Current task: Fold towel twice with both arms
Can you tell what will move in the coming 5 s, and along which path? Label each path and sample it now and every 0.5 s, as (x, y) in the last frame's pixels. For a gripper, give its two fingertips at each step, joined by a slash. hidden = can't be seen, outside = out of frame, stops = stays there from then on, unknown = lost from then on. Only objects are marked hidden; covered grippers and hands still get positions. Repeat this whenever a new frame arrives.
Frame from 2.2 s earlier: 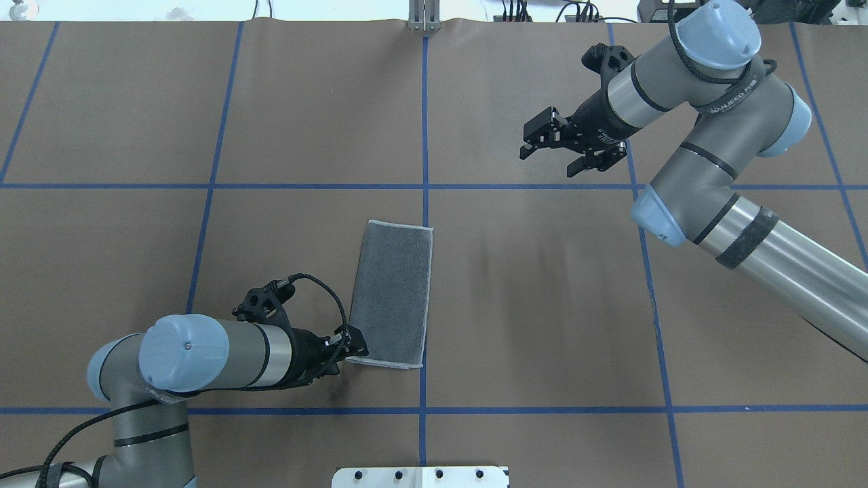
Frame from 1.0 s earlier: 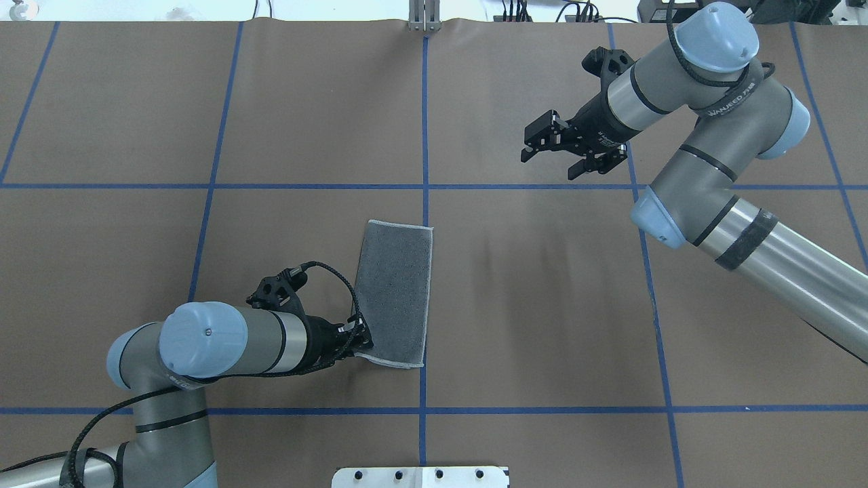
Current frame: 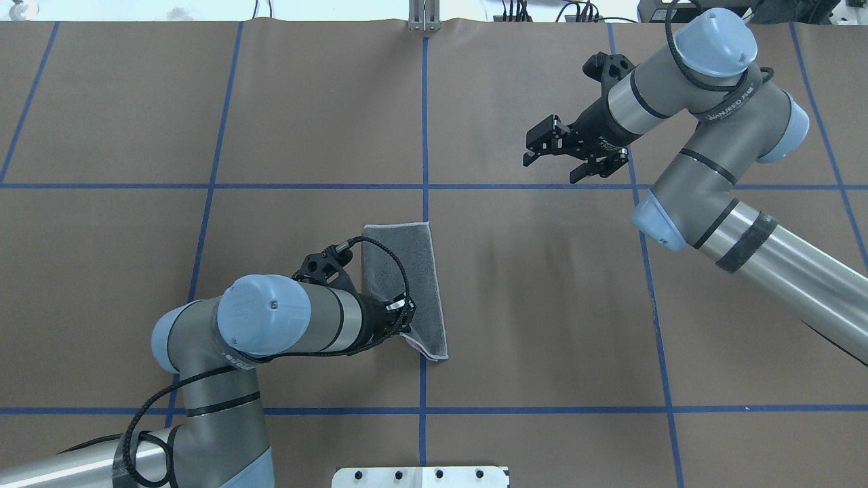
grey towel with pink inner side: (404, 286) (398, 243) (399, 230) (401, 221) (399, 212) (398, 200) (401, 195) stops
robot's left gripper: (408, 312)/(409, 312) (384, 255)/(385, 254) (375, 233)/(376, 232) (395, 212)/(396, 211) (387, 184)/(388, 183) (387, 171)/(388, 170) (402, 165)/(402, 164) (406, 166)/(408, 162) (400, 178)/(425, 140) (392, 170)/(417, 130) (394, 166)/(419, 127)

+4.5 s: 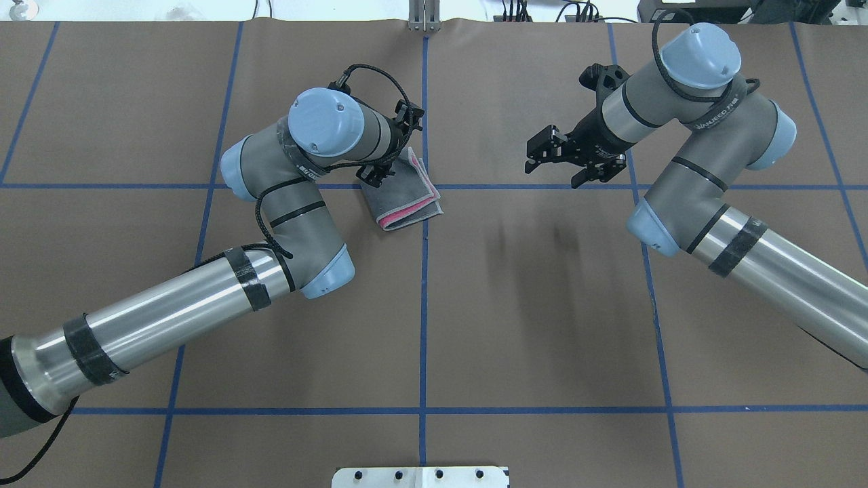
robot's left gripper: (392, 170)/(417, 130) (394, 166)/(419, 127) (399, 164)/(424, 125) (399, 160)/(423, 121) (393, 148)/(417, 109) (392, 149)/(418, 109) (300, 128)/(331, 91) (150, 127)/(192, 107) outside/(30, 122) outside outside
robot's right gripper: (528, 170)/(570, 184) (529, 171)/(571, 184) (530, 172)/(573, 185) (531, 173)/(574, 185) (531, 173)/(574, 186) (531, 171)/(573, 184) (543, 153)/(586, 166) (611, 123)/(656, 129) (736, 106)/(785, 101) (841, 107)/outside outside

